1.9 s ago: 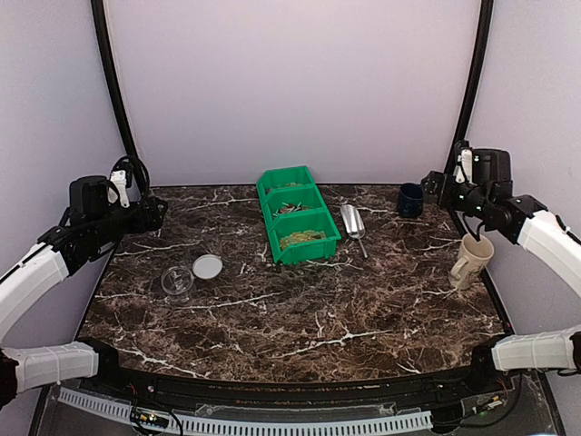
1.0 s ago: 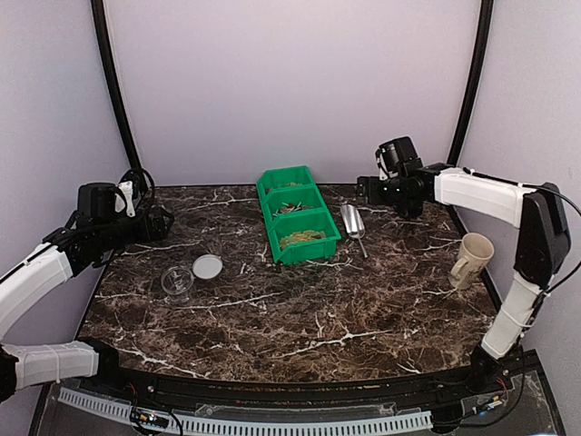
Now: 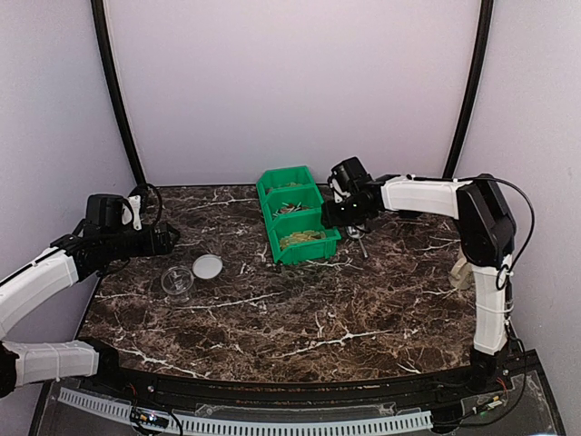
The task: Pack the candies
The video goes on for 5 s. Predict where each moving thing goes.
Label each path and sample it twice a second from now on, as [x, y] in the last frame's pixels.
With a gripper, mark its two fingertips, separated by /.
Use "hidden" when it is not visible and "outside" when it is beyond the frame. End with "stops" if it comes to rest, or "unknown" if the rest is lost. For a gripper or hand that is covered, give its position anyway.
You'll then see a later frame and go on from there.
green three-compartment candy bin: [296, 216] [295, 216] [288, 218] [266, 225] [261, 227] [261, 227] [261, 227] [259, 226] [260, 221] [267, 214] [273, 209]
robot's right gripper: [322, 222]/[341, 220] [322, 230]/[332, 228] [317, 231]/[323, 229] [299, 236]/[305, 232] [298, 235]/[318, 224] [309, 232]/[338, 225] [273, 262]/[300, 259] [270, 256]/[297, 255] [279, 246]/[301, 246] [308, 228]/[323, 229] [320, 218]/[336, 216]

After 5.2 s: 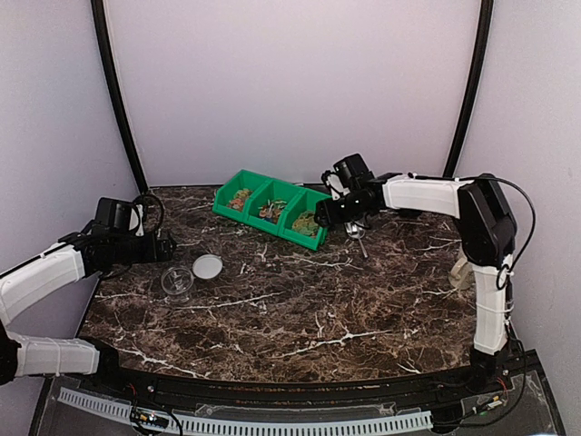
clear plastic jar: [178, 284] [178, 284] [191, 287] [206, 290] [212, 292] [219, 295] [242, 303] [264, 312] stops
white round lid: [207, 266] [207, 266] [207, 266] [207, 266] [207, 266] [207, 266] [207, 266] [207, 266] [205, 266] [198, 267] [191, 268]
robot's left gripper: [144, 250]/[175, 245] [156, 273]/[185, 263] [176, 281]/[202, 270] [211, 271]/[238, 265] [202, 261]/[232, 257] [202, 281]/[230, 278] [230, 290]/[258, 291] [271, 288]/[297, 294] [241, 233]/[271, 238] [233, 249]/[263, 253] [209, 270]/[241, 274]
robot's right gripper: [315, 219]/[336, 216] [327, 200]/[352, 196] [333, 208]/[358, 203] [334, 206]/[359, 201] [334, 205]/[360, 200] [332, 204]/[361, 198] [333, 202]/[363, 196] [337, 202]/[368, 195] [336, 201]/[367, 195] [337, 204]/[367, 198] [337, 207]/[367, 200]

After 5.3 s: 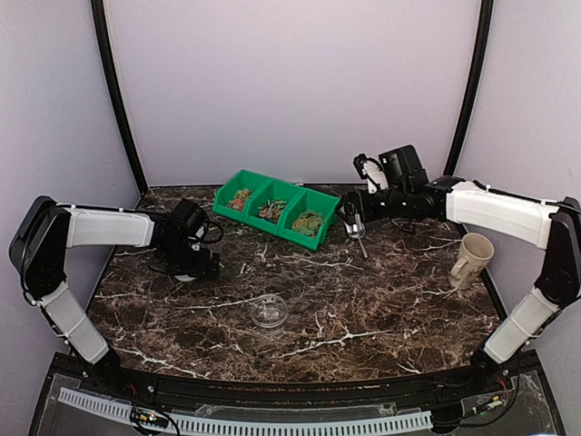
green three-compartment candy bin: [274, 208] [274, 208] [274, 208] [274, 208] [274, 208] [274, 208] [272, 210] [269, 211] [263, 221] [258, 236] [254, 247]
white round lid: [187, 269] [185, 270] [183, 271] [181, 272] [174, 278] [166, 285] stops
robot's left gripper: [185, 272]/[218, 275] [182, 249]/[215, 248] [185, 271]/[217, 269] [173, 279]/[206, 274] [156, 291]/[188, 285] [155, 250]/[189, 244] [152, 244]/[185, 239] [152, 244]/[185, 239] [154, 245]/[187, 241] [157, 245]/[190, 240] [161, 245]/[193, 240]
robot's right gripper: [335, 211]/[366, 204] [327, 223]/[359, 218] [327, 223]/[359, 217] [328, 223]/[359, 217] [328, 220]/[360, 214] [318, 222]/[346, 220] [310, 225]/[331, 223] [315, 227]/[327, 226] [310, 227]/[320, 224] [307, 228]/[314, 223] [306, 229]/[314, 220]

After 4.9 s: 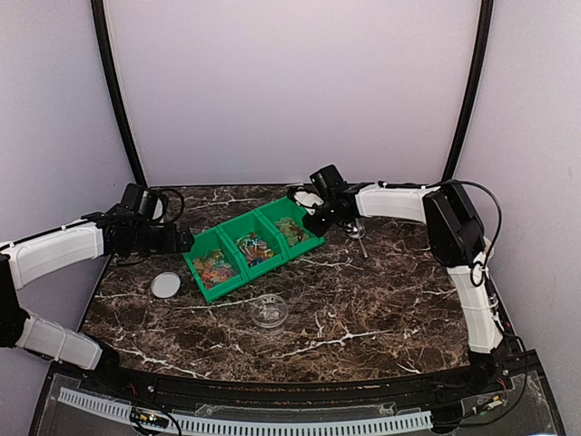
clear plastic jar: [269, 313] [269, 313] [269, 313] [269, 313] [276, 310] [295, 299] [315, 289] [319, 280] stops
robot's right gripper: [306, 227]/[312, 220] [307, 231]/[325, 213] [274, 262]/[292, 233] [271, 294]/[284, 261] [269, 305]/[280, 272] [288, 299]/[301, 265] [321, 283]/[338, 252] [324, 266]/[344, 236] [353, 232]/[384, 217] [355, 247]/[375, 240] [357, 252]/[368, 248]

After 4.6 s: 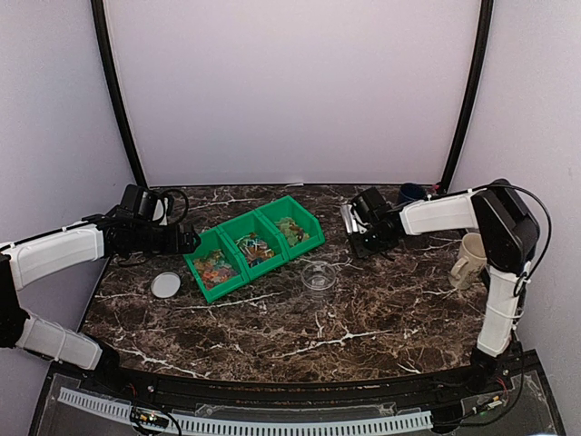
metal scoop: [354, 226] [353, 226] [353, 222] [306, 220] [276, 227] [258, 243] [252, 246] [250, 245] [248, 245] [250, 247] [253, 245]
robot's left gripper: [168, 245]/[199, 241] [168, 246]/[199, 241] [171, 246]/[201, 242] [186, 233]/[211, 230] [213, 229]/[232, 231] [222, 231]/[236, 233] [227, 235]/[236, 235] [230, 237]/[236, 238] stops
robot's right gripper: [355, 250]/[374, 243] [358, 251]/[367, 249] [363, 246]/[366, 244] [333, 237]/[335, 234] [308, 251]/[310, 247] [291, 262]/[292, 258] [287, 263]/[289, 259] [288, 261]/[290, 256] [286, 260]/[287, 256] [283, 265]/[288, 249] [291, 266]/[311, 224]

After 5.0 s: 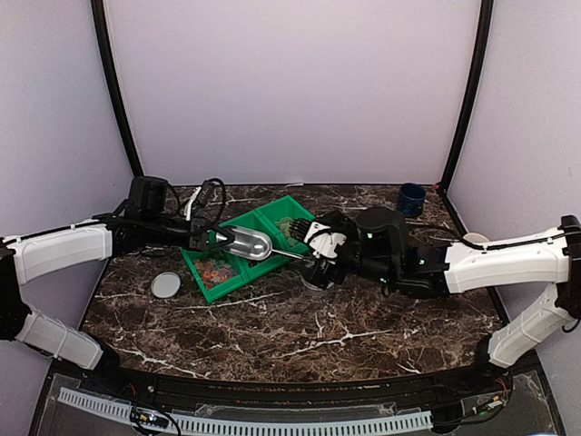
metal scoop: [253, 244] [255, 242] [256, 242] [256, 243] [255, 245] [254, 247] [254, 246] [267, 236] [285, 224] [299, 218] [302, 222]
robot's left gripper: [232, 239]/[233, 239] [234, 237]/[234, 237] [234, 238]/[234, 237] [234, 238]/[235, 238] [235, 240]/[236, 240] [236, 241]/[236, 241] [235, 242]/[236, 241] [217, 233]/[229, 232] [195, 220]/[221, 225] [199, 222]/[223, 233] [195, 236]/[211, 244]
robot's right gripper: [293, 265]/[313, 223] [287, 272]/[301, 232] [276, 273]/[285, 245] [276, 263]/[281, 246] [273, 257]/[277, 246] [274, 257]/[276, 251] [274, 257]/[276, 253] [285, 250]/[287, 246] [307, 238]/[309, 235] [319, 231]/[321, 228] [321, 238]/[323, 234]

